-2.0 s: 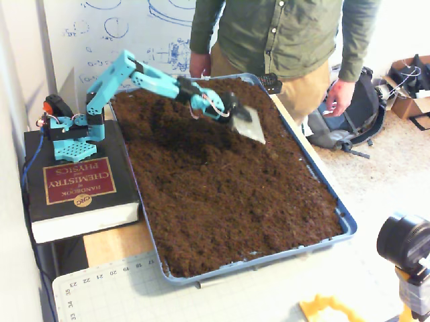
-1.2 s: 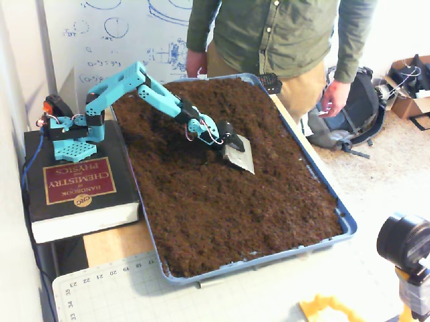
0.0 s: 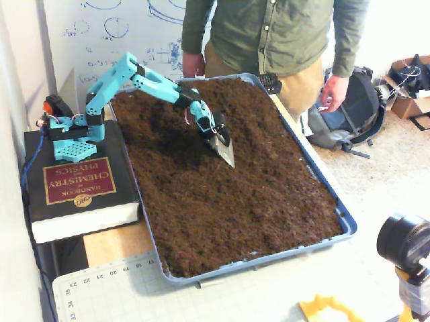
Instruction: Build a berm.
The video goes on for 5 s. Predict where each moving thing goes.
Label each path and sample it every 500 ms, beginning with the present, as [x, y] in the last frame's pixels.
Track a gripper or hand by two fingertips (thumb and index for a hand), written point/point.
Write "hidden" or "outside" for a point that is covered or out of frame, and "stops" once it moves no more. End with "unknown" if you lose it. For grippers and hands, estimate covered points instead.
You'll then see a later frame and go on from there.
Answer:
metal scoop blade: [223, 148] [210, 143] [200, 106] [172, 97] [153, 106] [148, 114] [149, 118] [154, 120] [162, 116] [172, 103] [175, 103]
robot gripper: [228, 146]/[220, 146] [216, 142]/[208, 142] [206, 101]/[198, 103] [177, 91]/[169, 94] [158, 100]/[151, 102] [154, 109]/[146, 111] [155, 113]/[147, 115] [160, 115]/[153, 117] [169, 111]/[161, 114] [178, 99]/[170, 102] [180, 99]/[172, 102]

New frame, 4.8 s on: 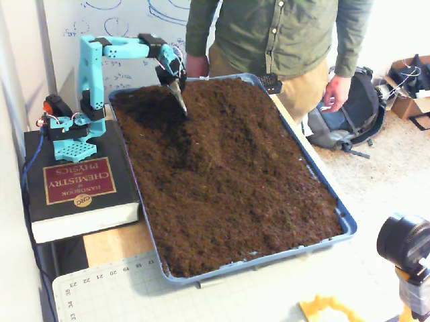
metal scoop blade: [177, 96] [172, 114] [167, 133] [168, 138] [174, 134] [179, 130] [184, 116] [177, 115] [165, 136] [168, 151] [174, 155]
robot gripper: [182, 92]/[174, 95] [177, 110]/[170, 112] [173, 128]/[165, 130] [174, 133]/[167, 135] [180, 128]/[172, 131] [186, 124]/[178, 127] [190, 110]/[182, 113] [183, 109]/[175, 112] [171, 129]/[163, 132] [175, 144]/[167, 147] [181, 148]/[173, 151]
hand on the right: [325, 105]/[322, 111] [326, 105]/[323, 112] [327, 106]/[324, 112] [329, 107]/[326, 113] [333, 108]/[329, 114] [336, 109]/[333, 116] [333, 109]/[330, 116] stops

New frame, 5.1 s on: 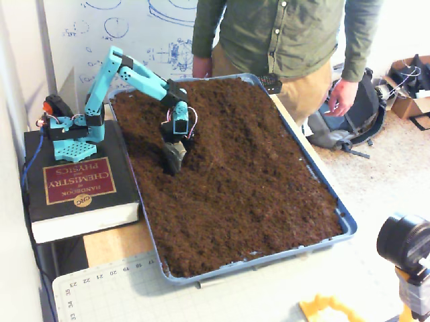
metal scoop blade: [175, 155] [180, 152] [188, 145] [194, 129] [184, 108] [205, 92] [217, 88] [174, 96] [133, 111] [133, 126] [136, 129]
robot gripper: [183, 148]/[174, 151] [188, 146]/[179, 149] [195, 138]/[187, 141] [200, 122]/[192, 126] [191, 101]/[182, 105] [208, 86]/[200, 89] [220, 82]/[212, 85] [179, 90]/[171, 93] [139, 105]/[131, 108] [137, 120]/[129, 122] [139, 123]/[132, 126]

